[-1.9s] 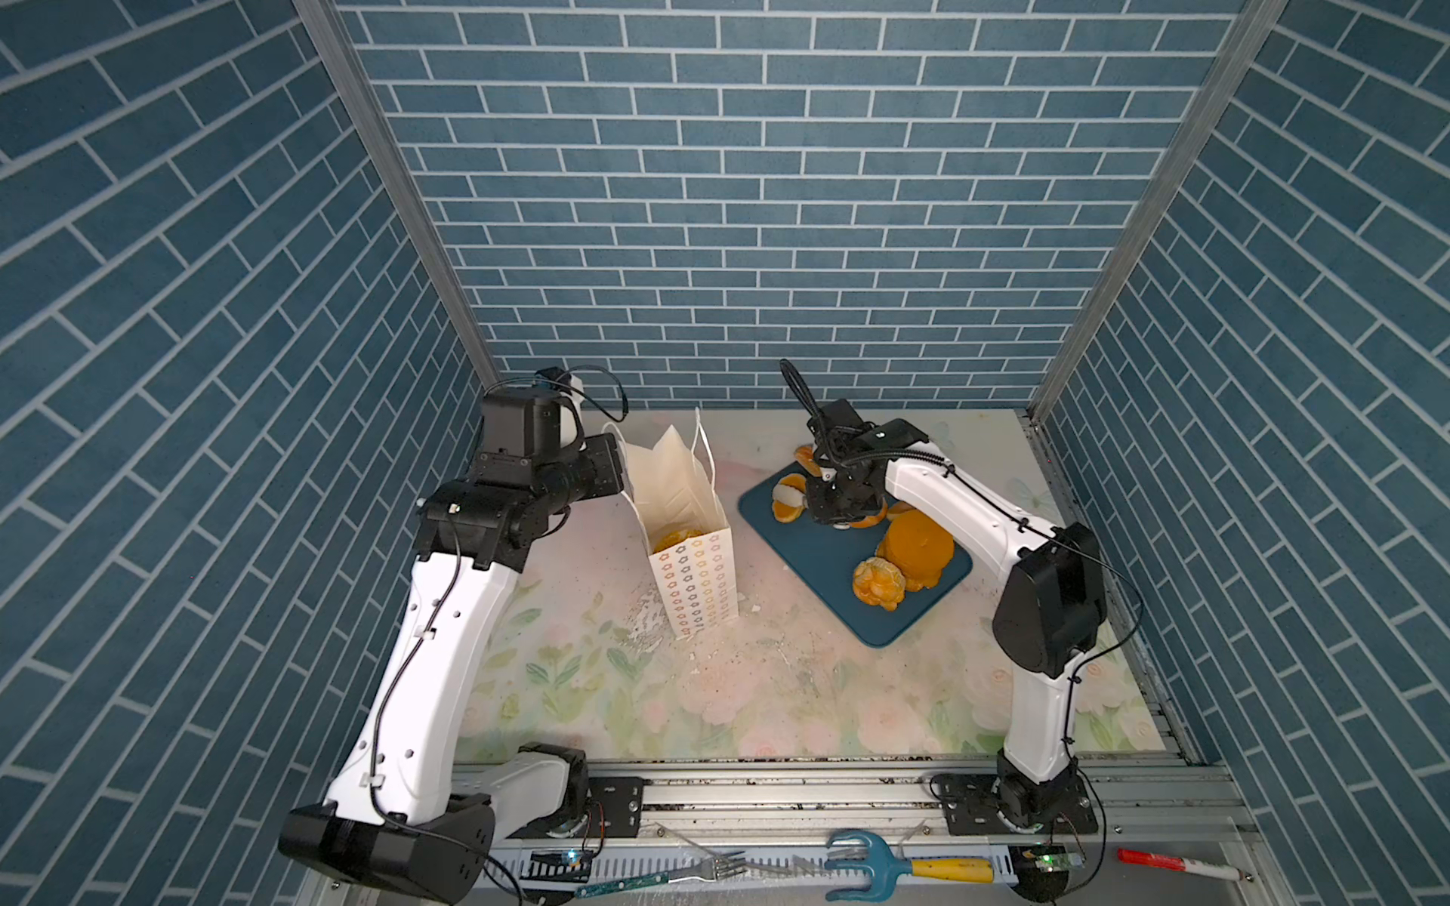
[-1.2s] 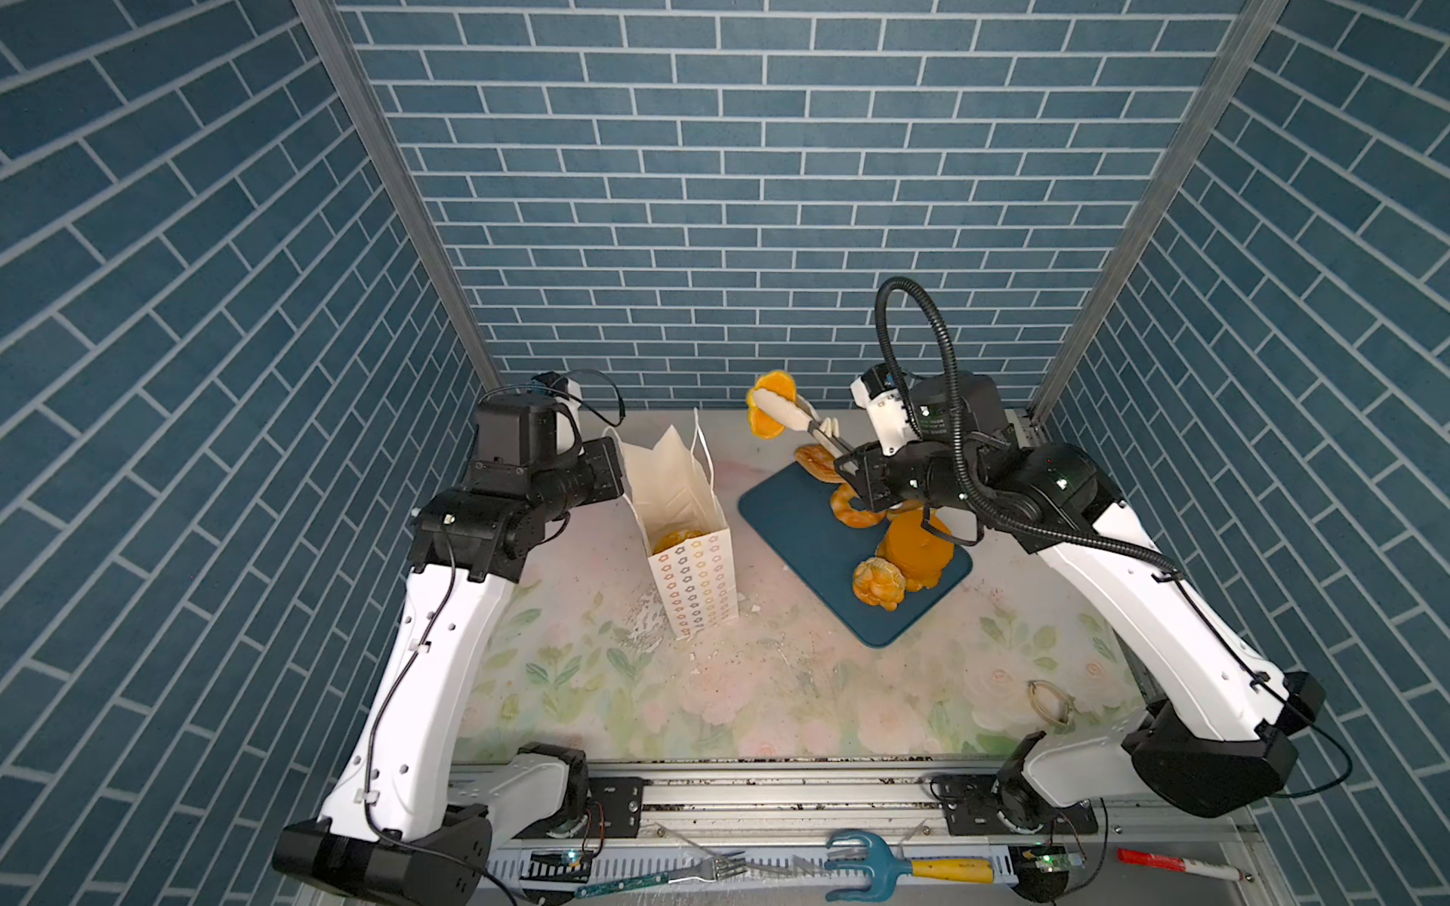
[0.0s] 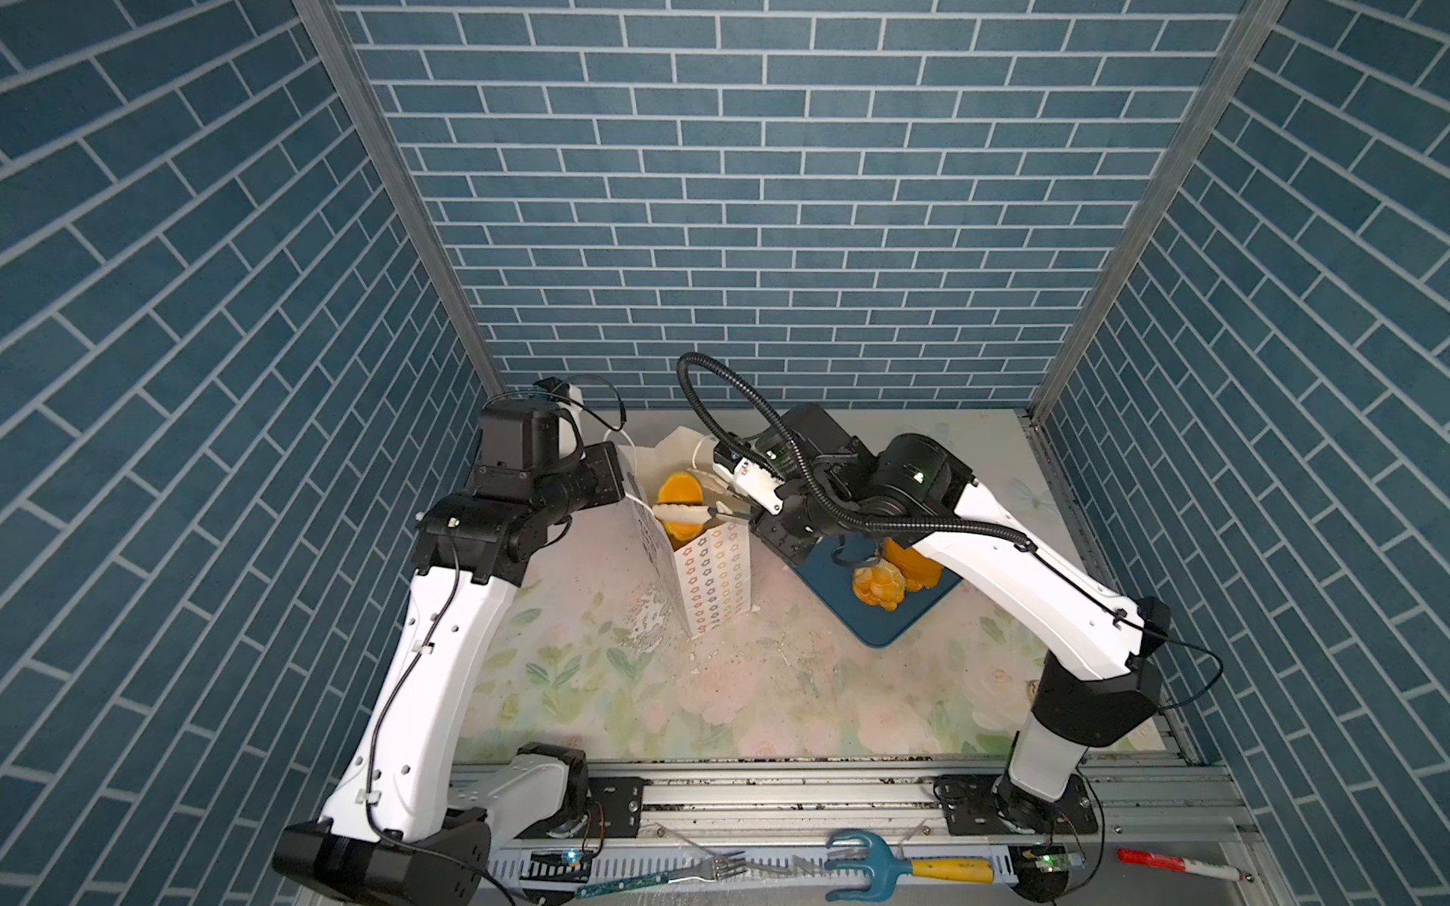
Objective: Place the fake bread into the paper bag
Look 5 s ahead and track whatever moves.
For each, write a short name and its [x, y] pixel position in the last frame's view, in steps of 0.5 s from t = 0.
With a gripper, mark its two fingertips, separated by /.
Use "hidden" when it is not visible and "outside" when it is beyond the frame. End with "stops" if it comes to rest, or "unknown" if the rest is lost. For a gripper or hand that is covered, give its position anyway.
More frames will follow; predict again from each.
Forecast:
triangular pastry: hidden hidden hidden [829, 464] [829, 464] [829, 464] [829, 464] [828, 464] [827, 464] [827, 463] [805, 399]
robot's right gripper: [754, 530]/[769, 508] [758, 505]/[778, 480] [765, 463]/[786, 439] [839, 416]/[868, 402] [895, 491]/[921, 477] [867, 486]/[886, 466] [862, 479]/[880, 457] [860, 478]/[878, 455] [860, 483]/[874, 464] [863, 485]/[872, 471] [852, 435]/[863, 424]

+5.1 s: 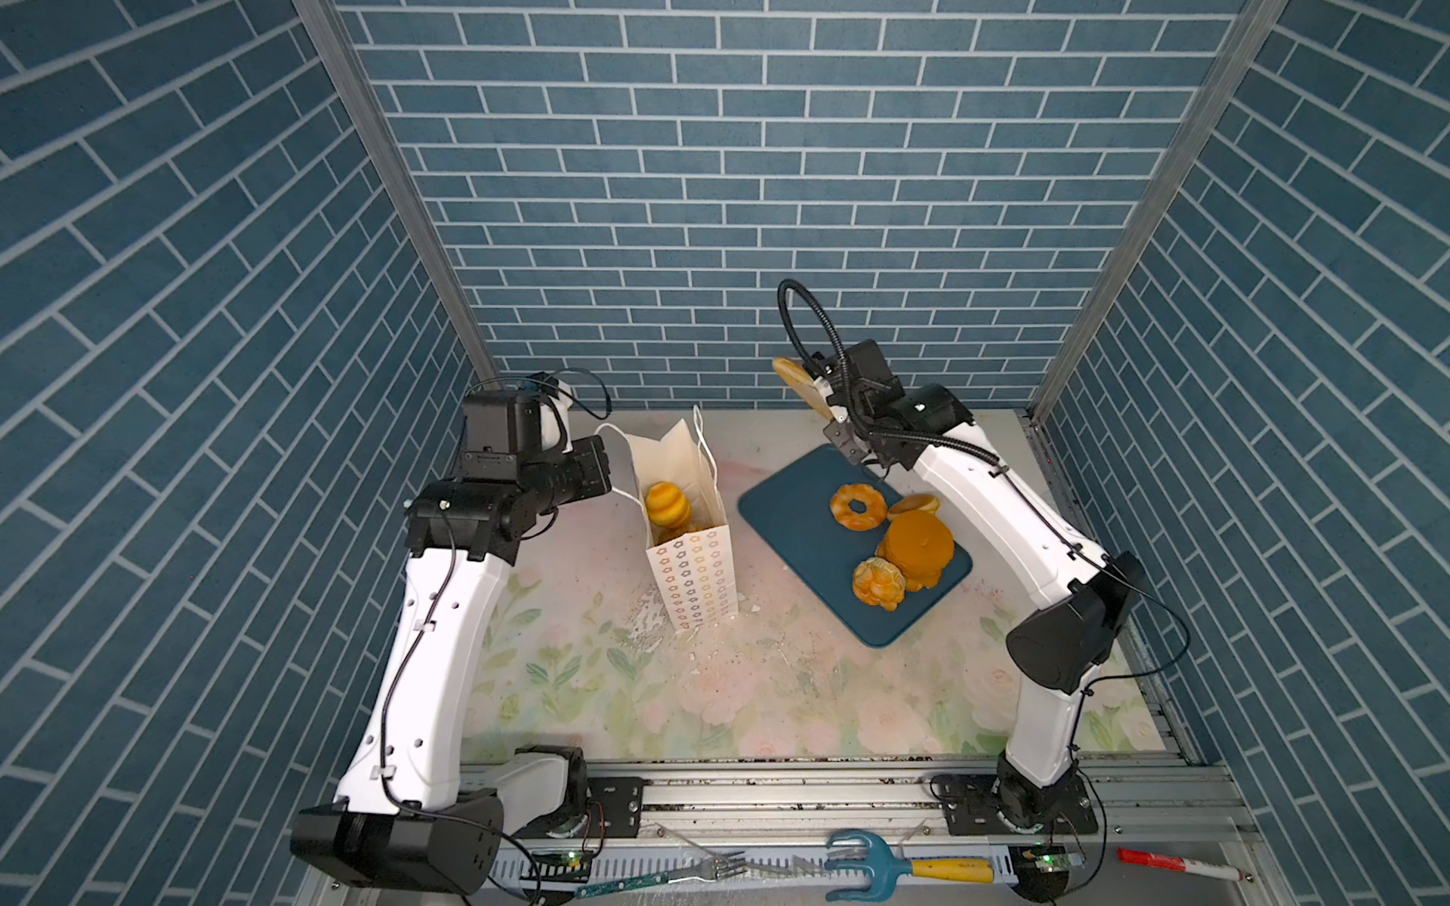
triangular pastry: [802, 390] [707, 317] [671, 355] [676, 427] [686, 505] [700, 514] stops
robot's right gripper: [851, 423]/[863, 413] [799, 389]/[815, 378] [768, 426]/[784, 416] [772, 482]/[788, 471] [774, 525]/[793, 510] [775, 503]/[800, 484] [819, 431]/[846, 415] [896, 474]/[923, 463] [878, 507]/[899, 498] [866, 516]/[884, 508] [867, 534]/[882, 528]

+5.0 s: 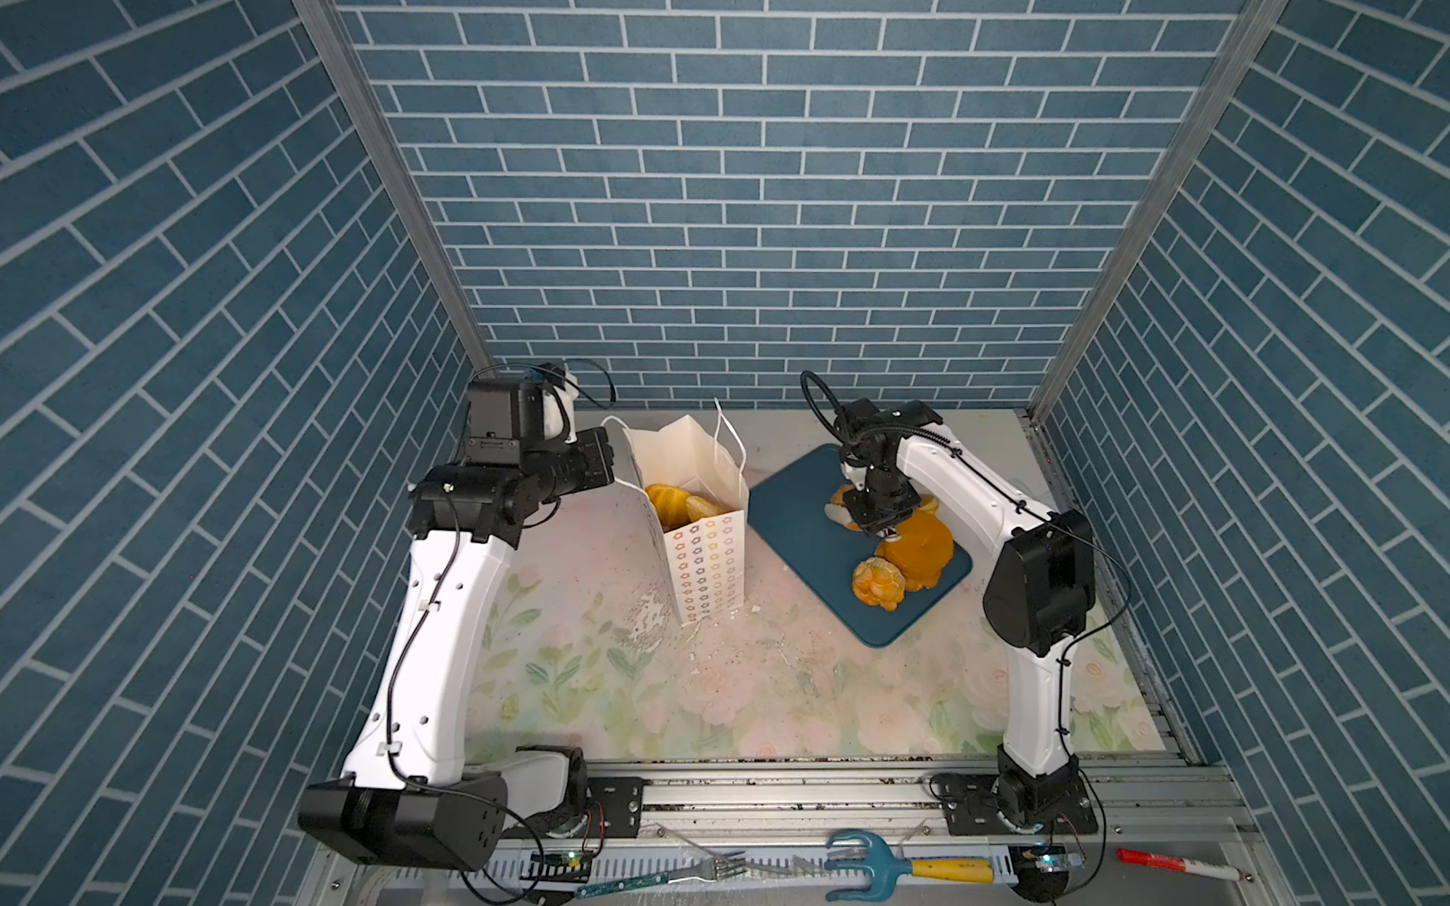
ring-shaped bread: [856, 505] [843, 475] [835, 428] [793, 326] [684, 356] [661, 435] [680, 458] [684, 479] stops
robot's right gripper: [867, 534]/[882, 528] [854, 519]/[867, 514] [867, 480]/[881, 475] [852, 411]/[866, 404] [770, 438]/[782, 427] [744, 492]/[755, 480] [741, 507]/[753, 495] [739, 503]/[759, 485] [760, 479]/[782, 459] [811, 456]/[834, 437] [853, 451]/[880, 438]

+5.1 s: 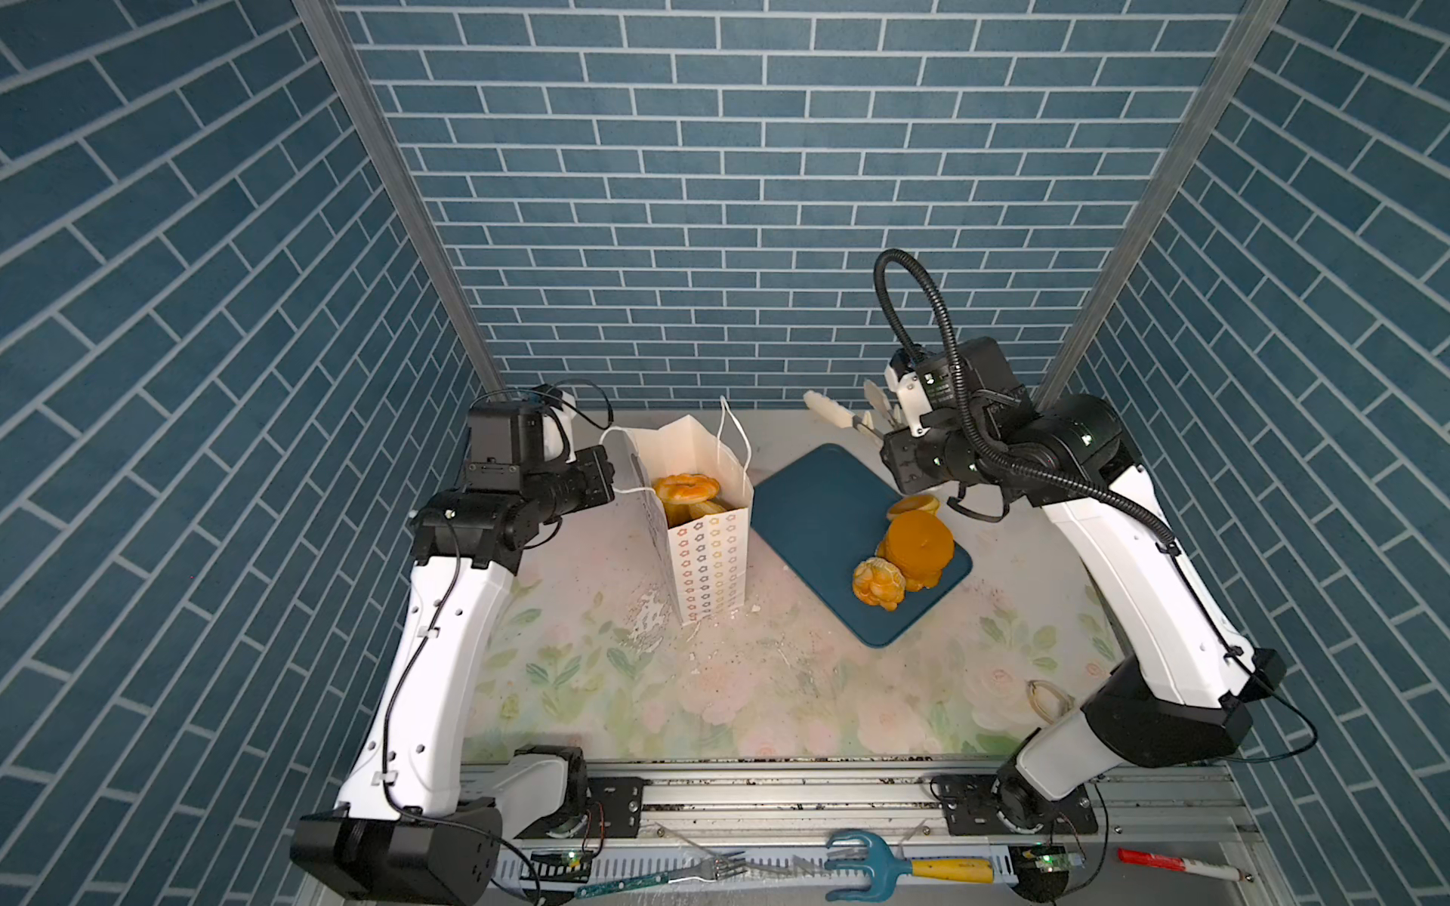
orange toast slice: [918, 548] [918, 548] [910, 547] [897, 546] [873, 541] [867, 539] [863, 536] [855, 529] [850, 525] [856, 526] [866, 528]
robot's right gripper: [884, 455]/[912, 445] [948, 537]/[977, 535] [956, 556]/[985, 560] [932, 560]/[957, 565] [911, 554]/[935, 560] [911, 541]/[935, 545] [908, 565]/[931, 570] [902, 562]/[917, 566] [899, 547]/[913, 550] [897, 532]/[911, 535] [902, 533]/[916, 536]

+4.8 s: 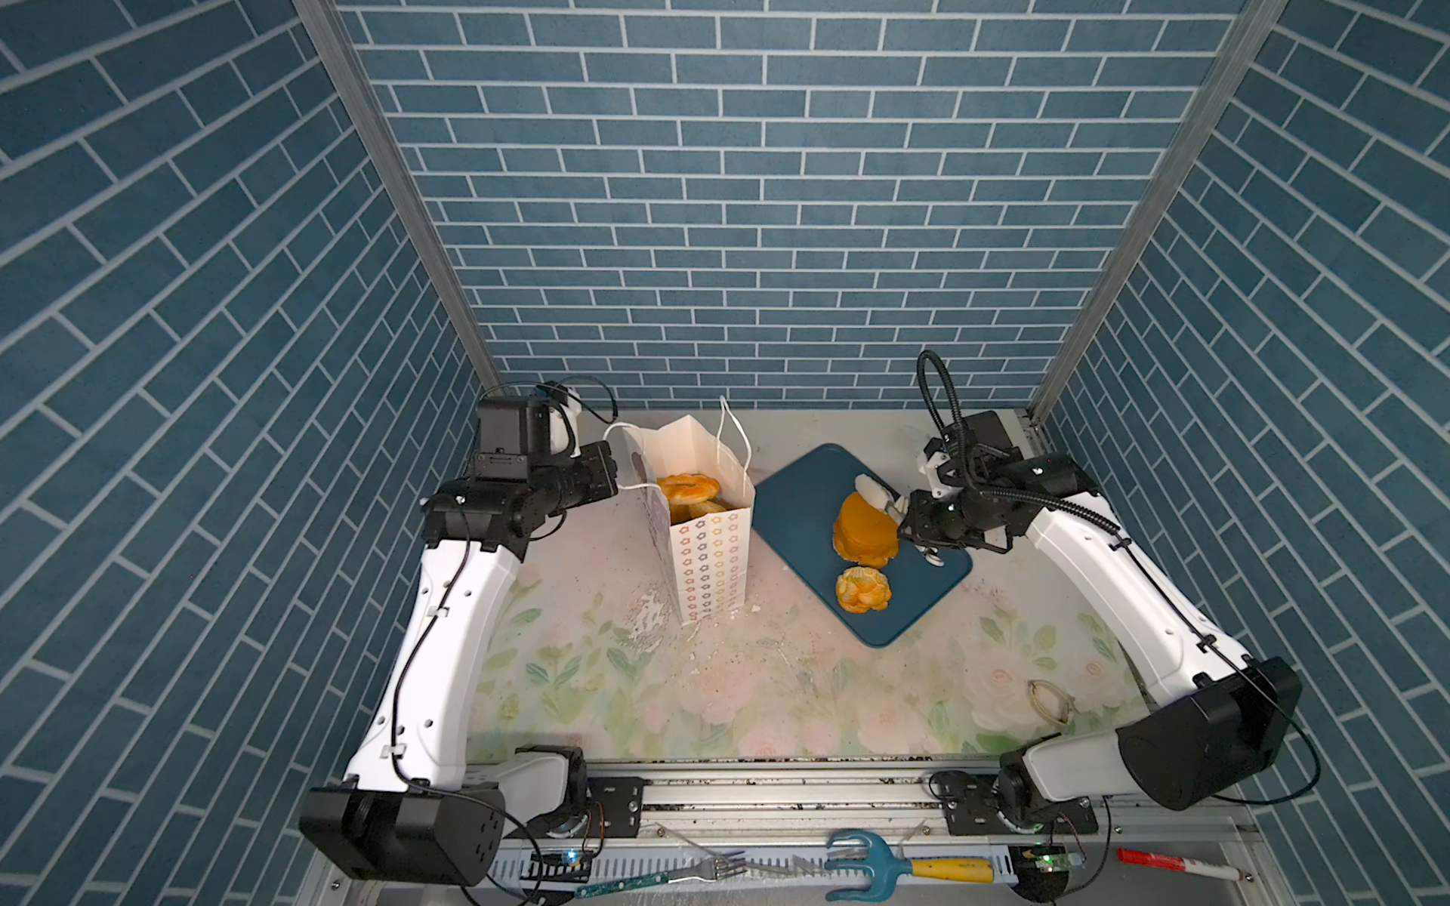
small yellow croissant: [920, 516] [922, 519] [924, 519] [924, 519] [920, 523] [914, 525] [910, 532] [907, 535] [910, 537] [918, 524] [891, 439]
robot's right gripper: [899, 534]/[913, 536] [918, 510]/[936, 512] [957, 528]/[978, 533] [960, 527]/[983, 534] [944, 534]/[966, 542] [938, 549]/[960, 558] [936, 556]/[959, 566] [932, 562]/[953, 571] [942, 561]/[959, 568] [960, 556]/[976, 561] [946, 484]/[961, 486]

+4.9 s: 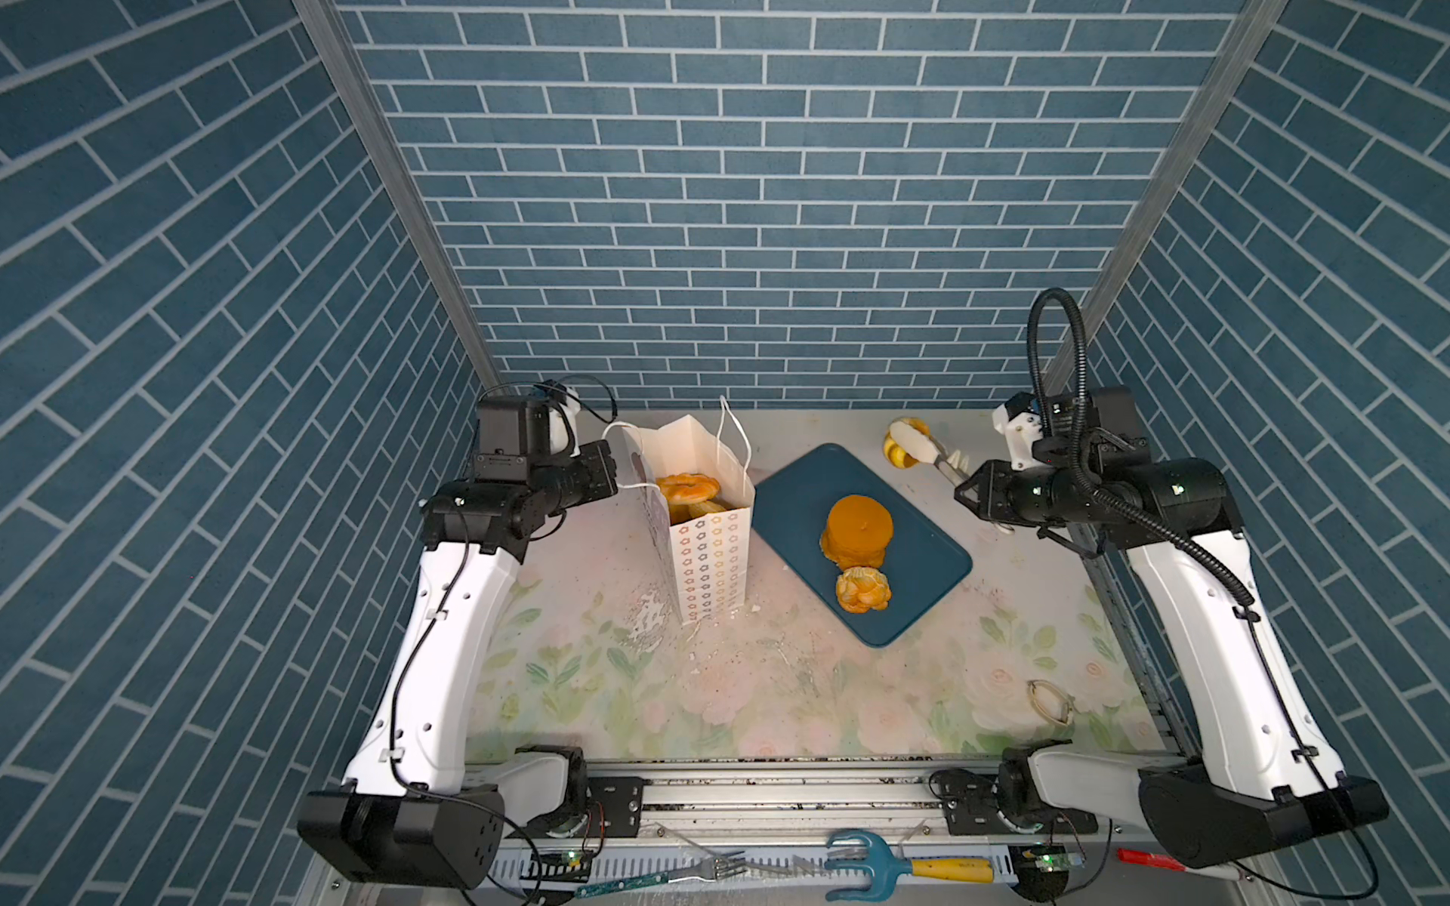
small yellow croissant: [906, 442] [790, 423] [706, 396] [711, 399] [690, 442] [685, 474] [671, 469] stops
robot's right gripper: [958, 494]/[973, 496] [854, 440]/[867, 435] [785, 455]/[798, 445] [809, 425]/[825, 413] [758, 475]/[771, 461] [755, 495]/[775, 473] [772, 467]/[795, 444] [903, 418]/[936, 406] [924, 530]/[955, 526] [901, 539]/[931, 540] [876, 539]/[907, 537]

